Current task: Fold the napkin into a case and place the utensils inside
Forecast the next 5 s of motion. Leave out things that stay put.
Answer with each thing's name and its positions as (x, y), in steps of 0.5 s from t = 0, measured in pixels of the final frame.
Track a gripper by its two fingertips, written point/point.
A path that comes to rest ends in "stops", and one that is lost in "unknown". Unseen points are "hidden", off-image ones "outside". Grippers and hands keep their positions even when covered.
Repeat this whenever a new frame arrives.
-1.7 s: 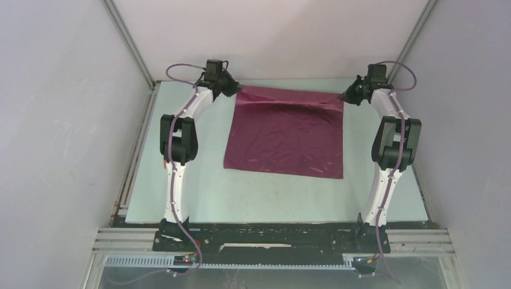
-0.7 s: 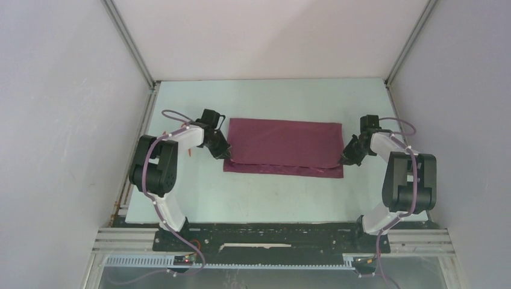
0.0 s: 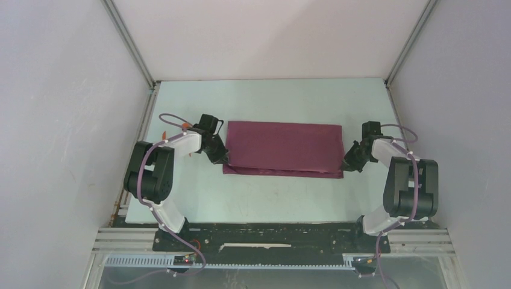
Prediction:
robot's left gripper: (229, 162)/(229, 162) (228, 165)/(228, 165) (228, 168)/(228, 168) (228, 168)/(228, 168) (228, 170)/(228, 170) (226, 170)/(226, 170) (226, 173)/(226, 173) (222, 174)/(227, 171) (229, 167)/(236, 162) (229, 170)/(240, 162) (239, 123)/(246, 113)
robot's right gripper: (341, 169)/(341, 169) (342, 168)/(342, 168) (341, 173)/(341, 173) (340, 174)/(340, 174) (340, 174)/(340, 174) (340, 174)/(340, 174) (339, 174)/(339, 174) (336, 172)/(343, 177) (327, 157)/(343, 168) (323, 157)/(338, 169) (318, 117)/(326, 129)

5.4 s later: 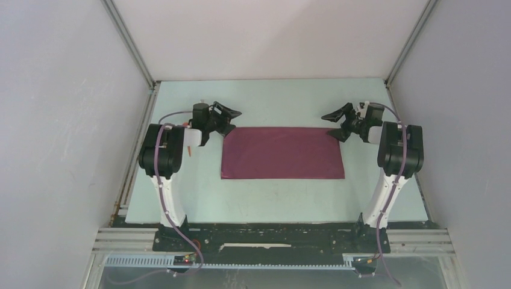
maroon cloth napkin: (282, 152) (282, 152) (282, 152) (282, 152) (282, 152) (281, 152) (280, 152) (279, 152) (281, 152) (293, 150) (296, 149)
robot's left gripper: (235, 125)/(240, 113) (229, 124)/(233, 111) (221, 113)/(231, 99) (231, 137)/(245, 129) (227, 153)/(241, 146) (228, 154)/(241, 148) (228, 155)/(242, 149) (219, 154)/(234, 146) (215, 171)/(228, 164) (215, 165)/(227, 157) (211, 159)/(223, 152)
robot's right gripper: (323, 118)/(328, 131) (330, 112)/(333, 126) (341, 110)/(356, 121) (335, 142)/(354, 147) (333, 150)/(348, 153) (332, 154)/(343, 156) (332, 154)/(335, 155) (333, 154)/(333, 154) (334, 150)/(334, 150) (351, 149)/(351, 149) (347, 145)/(347, 145)

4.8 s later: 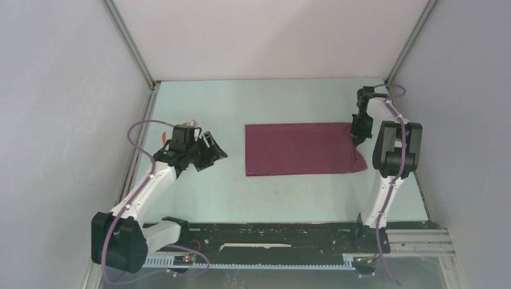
maroon cloth napkin: (302, 148) (290, 149) (279, 150) (276, 150) (275, 150) (274, 150) (273, 150) (272, 151) stops
robot's right gripper: (355, 146)/(355, 146) (317, 144)/(317, 144) (273, 150)/(273, 150) (260, 148)/(260, 148) (256, 149)/(256, 149) (255, 149)/(255, 149) (254, 149)/(254, 149) (253, 150)/(253, 150) (252, 150)/(252, 150) (251, 143)/(251, 143) (249, 149)/(249, 149)

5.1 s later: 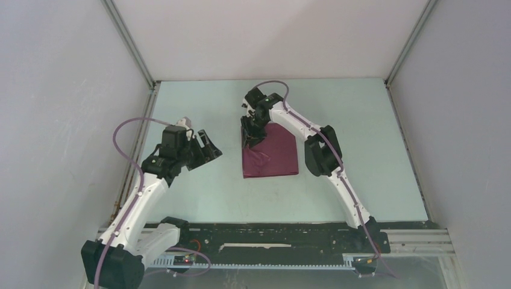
maroon cloth napkin: (269, 150) (268, 149) (268, 149) (268, 149) (268, 149) (267, 149) (266, 149) (266, 149) (267, 149) (277, 143) (283, 137)
robot's left gripper: (205, 160)/(220, 153) (216, 160)/(231, 152) (233, 170)/(245, 164) (233, 165)/(247, 158) (226, 163)/(241, 157) (224, 160)/(239, 154) (214, 155)/(230, 149) (218, 157)/(234, 150) (218, 152)/(235, 146) (231, 143)/(246, 136) (245, 126)/(258, 118)
robot's right gripper: (243, 148)/(249, 148) (269, 142)/(282, 144) (296, 172)/(308, 177) (264, 148)/(276, 154) (260, 149)/(270, 156) (251, 152)/(261, 159) (252, 158)/(265, 162) (295, 171)/(307, 178) (293, 170)/(295, 171) (312, 145)/(312, 145) (320, 111)/(333, 116)

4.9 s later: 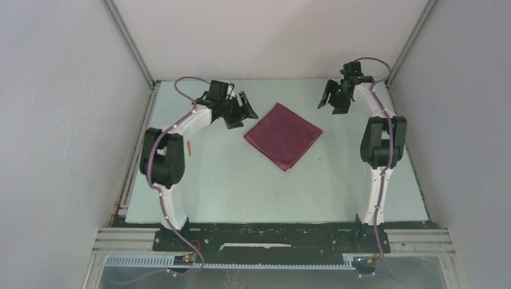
maroon cloth napkin: (283, 137) (283, 137) (283, 139) (284, 145) stops
robot's left gripper: (244, 125)/(257, 117) (245, 129)/(258, 125) (251, 142)/(255, 139) (247, 166)/(258, 155) (251, 169)/(258, 161) (256, 166)/(260, 162) (258, 166)/(258, 165) stops
robot's right gripper: (320, 108)/(333, 113) (306, 148)/(317, 154) (303, 156)/(315, 162) (314, 166)/(324, 176) (310, 162)/(319, 173) (309, 163)/(317, 175) (308, 167)/(315, 177) (312, 171)/(314, 175) (310, 170)/(312, 172) (311, 172)/(311, 172) (311, 175)/(311, 175)

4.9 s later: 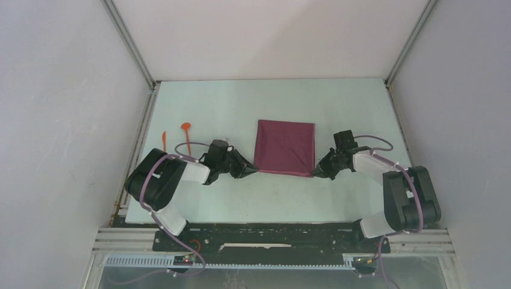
maroon cloth napkin: (285, 148) (285, 148) (285, 148) (285, 148) (285, 148) (285, 148) (284, 147) (284, 145) (284, 140) (284, 131) (283, 127)
robot's left gripper: (257, 169)/(258, 168) (257, 168)/(257, 168) (258, 169)/(258, 169) (258, 169)/(258, 169) (259, 169)/(259, 169) (258, 170)/(258, 170) (258, 170)/(258, 170) (262, 159)/(262, 159) (259, 111)/(259, 111) (262, 84)/(262, 84) (263, 83)/(263, 83)
robot's right gripper: (311, 174)/(311, 174) (314, 174)/(321, 182) (312, 177)/(319, 183) (310, 175)/(317, 181) (309, 172)/(317, 179) (310, 175)/(314, 178) (309, 173)/(309, 173) (307, 162)/(307, 162) (306, 115)/(306, 115) (303, 91)/(303, 91) (304, 87)/(304, 87)

